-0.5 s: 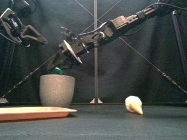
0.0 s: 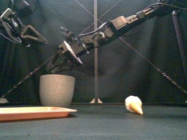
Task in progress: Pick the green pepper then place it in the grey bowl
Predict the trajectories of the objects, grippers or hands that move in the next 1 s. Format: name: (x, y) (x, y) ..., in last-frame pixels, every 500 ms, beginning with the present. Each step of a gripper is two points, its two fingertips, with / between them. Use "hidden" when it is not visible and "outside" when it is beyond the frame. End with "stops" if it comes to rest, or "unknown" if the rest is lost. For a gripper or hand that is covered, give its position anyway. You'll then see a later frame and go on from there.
right gripper: (53, 72)/(47, 71) (71, 62)/(67, 59) (89, 48)/(87, 44)

